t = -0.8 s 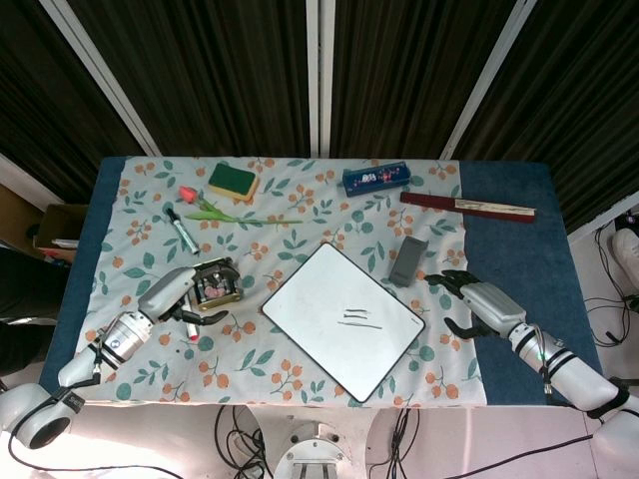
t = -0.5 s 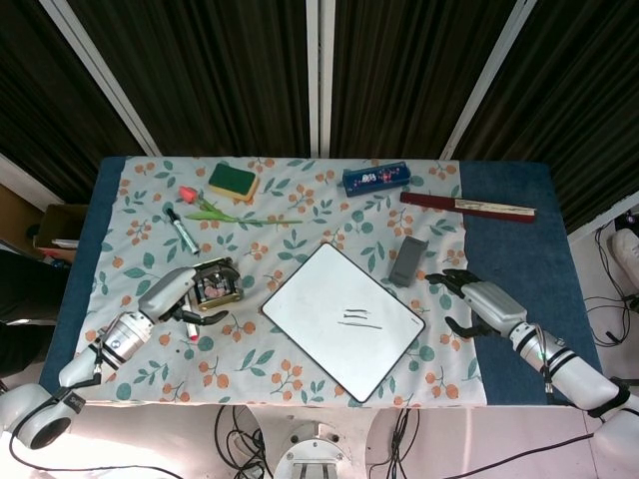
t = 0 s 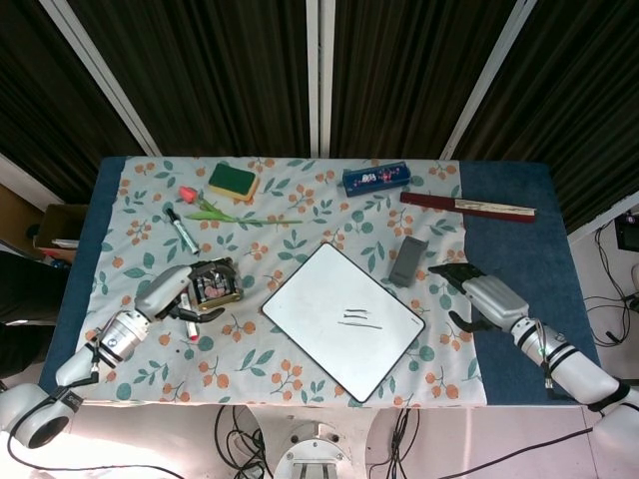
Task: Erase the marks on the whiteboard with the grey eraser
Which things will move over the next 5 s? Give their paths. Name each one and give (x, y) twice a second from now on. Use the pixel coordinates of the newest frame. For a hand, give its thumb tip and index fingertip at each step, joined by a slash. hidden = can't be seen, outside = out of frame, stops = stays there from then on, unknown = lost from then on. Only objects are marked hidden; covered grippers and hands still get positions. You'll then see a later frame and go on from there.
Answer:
grey eraser: (408, 261) (408, 261) (408, 261) (408, 261) (408, 261) (408, 261) (409, 263) (409, 263) (400, 294) (404, 324) (389, 329)
left robot hand: (224, 309)/(235, 273) (218, 308)/(228, 274) (207, 304)/(217, 269) (209, 306)/(218, 271) (205, 306)/(214, 271) (202, 307)/(211, 272) stops
right robot hand: (450, 311)/(428, 268) (458, 255)/(436, 226) (423, 264)/(397, 230) (421, 275)/(391, 244) (417, 276)/(388, 246) (413, 276)/(384, 247) (412, 276)/(390, 253) (411, 276)/(393, 256) (404, 307)/(383, 288) (408, 337)/(387, 319) (393, 342)/(372, 325)

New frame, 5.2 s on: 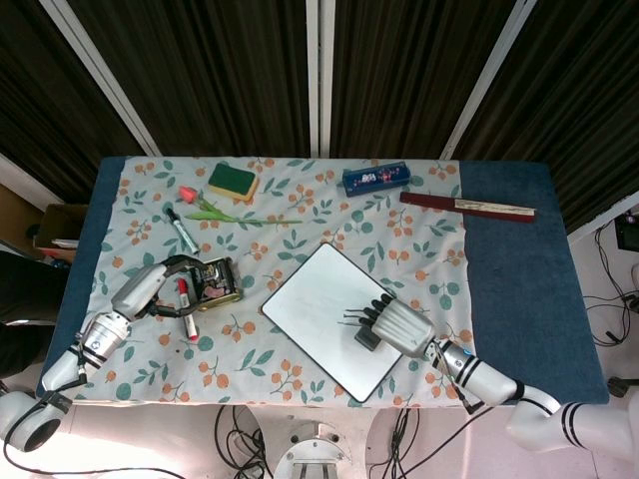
grey eraser: (377, 325) (344, 307) (335, 309) (370, 331) (387, 334) (361, 302) (348, 276) (398, 257) (440, 260) stops
left robot hand: (198, 304)/(207, 268) (192, 293)/(198, 260) (185, 290)/(190, 259) (196, 298)/(203, 266) (196, 298)/(202, 266) (183, 294)/(189, 263) (178, 292)/(183, 262) (180, 295)/(184, 264) (180, 297)/(184, 265) (160, 301)/(160, 265) (104, 313)/(92, 269)
right robot hand: (381, 338)/(360, 321) (348, 320)/(326, 304) (339, 322)/(316, 305) (375, 345)/(351, 327) (391, 347)/(368, 327) (365, 315)/(343, 297) (352, 289)/(331, 270) (403, 272)/(381, 247) (442, 274)/(421, 247) (461, 287)/(440, 248) (551, 323)/(544, 264)

